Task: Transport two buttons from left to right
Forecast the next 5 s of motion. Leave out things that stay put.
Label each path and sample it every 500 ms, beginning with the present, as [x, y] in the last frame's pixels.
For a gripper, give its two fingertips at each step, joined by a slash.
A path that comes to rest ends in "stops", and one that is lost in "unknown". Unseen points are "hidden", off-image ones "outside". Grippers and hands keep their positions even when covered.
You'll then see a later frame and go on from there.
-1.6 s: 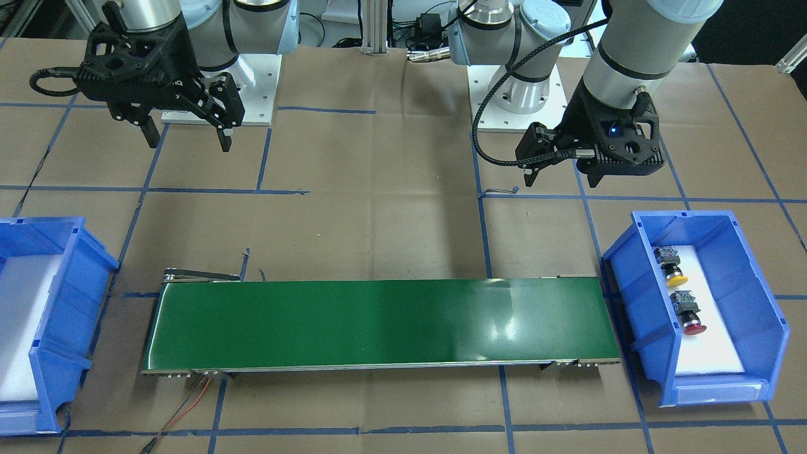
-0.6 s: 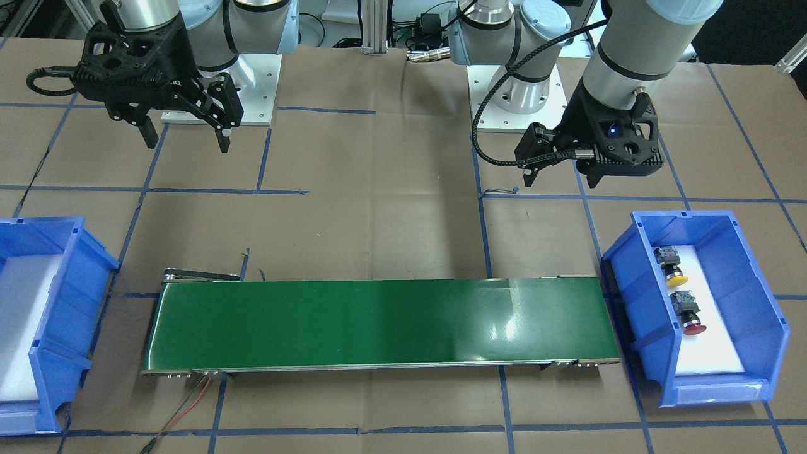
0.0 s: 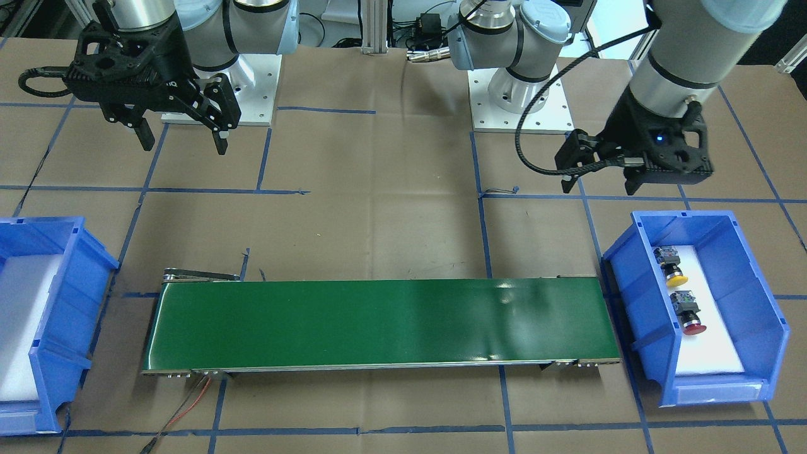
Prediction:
yellow push button: [671, 266] [671, 266] [671, 266] [671, 266] [671, 266] [671, 266] [671, 266] [691, 261] [713, 255] [729, 251] [680, 268]
robot's left gripper: [627, 191]/[569, 189] [719, 194]/[665, 193] [754, 192]/[703, 190] [734, 222]/[687, 221] [710, 251]/[666, 251] [692, 264]/[651, 264] [683, 266]/[643, 266] [674, 268]/[652, 268] [689, 268]/[669, 269] [735, 252]/[713, 252] [727, 260]/[703, 259]

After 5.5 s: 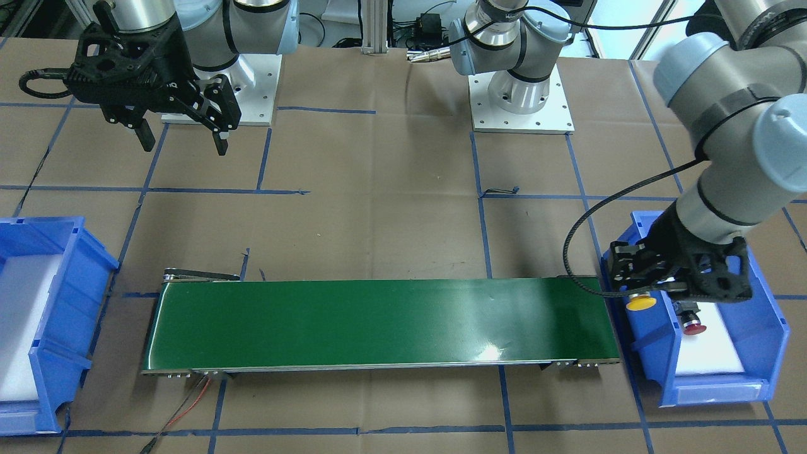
yellow push button: [634, 284] [547, 310] [526, 318] [515, 318] [504, 317] [492, 317] [480, 317] [467, 317] [456, 318] [444, 318] [432, 318]
robot's left gripper: [639, 284]/[614, 282] [553, 305]/[530, 303] [534, 314]/[511, 312] [553, 321]/[506, 316] [576, 307]/[521, 302] [600, 268]/[540, 262] [677, 267]/[618, 263] [758, 259]/[702, 253] [771, 262]/[719, 258] [748, 290]/[699, 287] [725, 305]/[679, 303]

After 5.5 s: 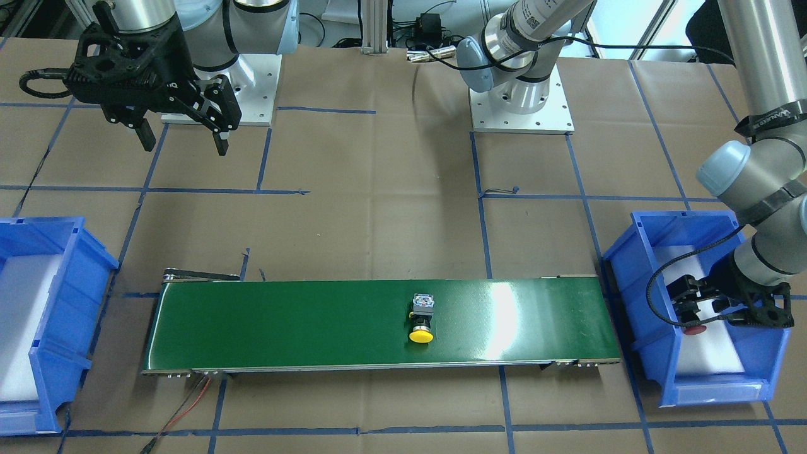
yellow push button: [421, 318] [409, 318] [397, 319] [385, 319] [372, 319] [359, 319] [345, 319] [332, 319] [319, 320] [307, 320] [293, 321]
red push button: [687, 311] [694, 311] [701, 311] [694, 300] [681, 283] [665, 269] [619, 287] [577, 304] [566, 310] [556, 317] [544, 318]
robot's left gripper: [712, 308]/[668, 306] [701, 309]/[669, 307] [703, 311]/[683, 310] [728, 285]/[706, 284] [734, 254]/[711, 253] [664, 263]/[640, 263] [598, 272]/[575, 273] [584, 298]/[562, 299] [575, 311]/[554, 312] [595, 299]/[548, 302] [608, 248]/[556, 251]

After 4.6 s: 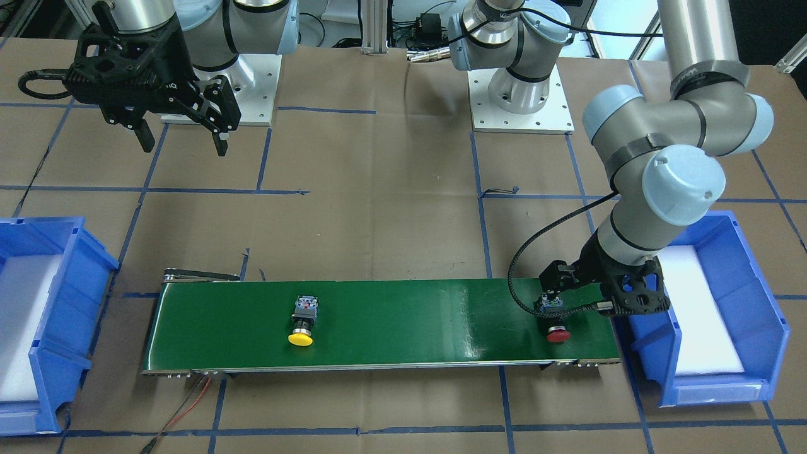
yellow push button: [304, 320] [290, 321] [277, 321] [263, 322] [251, 322] [238, 322] [226, 322] [216, 321] [209, 321] [203, 321] [199, 320]
red push button: [554, 318] [541, 318] [528, 318] [516, 318] [504, 318] [492, 319] [480, 319] [469, 319] [457, 320] [446, 320] [434, 320]
robot's left gripper: [599, 290]/[550, 294] [609, 238]/[556, 240] [596, 196]/[541, 198] [582, 186]/[526, 187] stops
robot's right gripper: [221, 152]/[154, 149] [221, 153]/[154, 149] [221, 152]/[154, 149] [221, 152]/[154, 148] [221, 152]/[154, 148] [223, 165]/[158, 161] [226, 240]/[164, 237] [209, 302]/[152, 295] [220, 328]/[168, 321] [222, 326]/[181, 320] [194, 317]/[171, 314]

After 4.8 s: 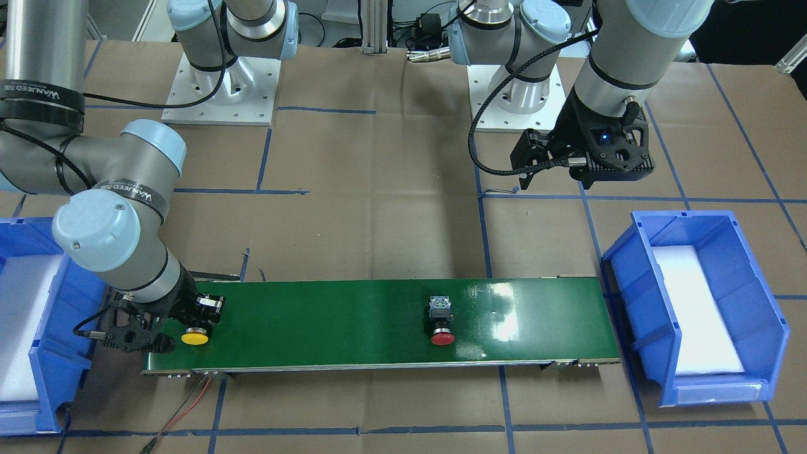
yellow push button: [199, 320] hidden hidden hidden [33, 271] [35, 276] [38, 281] stops
red push button: [440, 320] [428, 320] [416, 320] [404, 320] [391, 322] [379, 322] [367, 322] [354, 322] [341, 322] [328, 323] [314, 323]
robot's right gripper: [212, 321]/[188, 318] [150, 305]/[125, 301] [18, 286]/outside [9, 277]/outside [46, 276]/[24, 276] [55, 281]/[34, 281] [58, 281]/[12, 279] [23, 283]/outside outside [49, 281]/outside [142, 265]/[81, 257]

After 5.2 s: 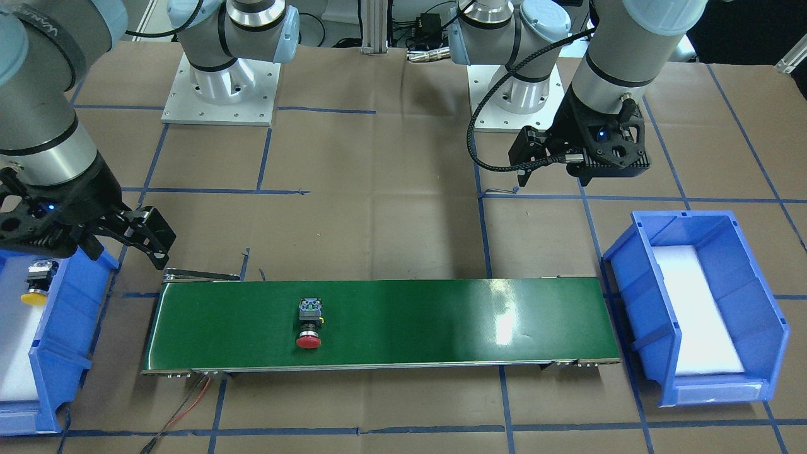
red push button: [309, 323] [296, 323] [283, 324] [269, 324] [255, 324] [243, 325] [230, 325] [163, 323] [68, 319] hidden hidden
robot's right gripper: [161, 264]/[101, 255] [181, 265]/[123, 256] [200, 274]/[147, 265] [241, 292]/[192, 288] [239, 314]/[186, 310] [247, 318]/[195, 314] [252, 321]/[204, 316] [237, 320]/[213, 318] [140, 310]/[113, 308] outside outside

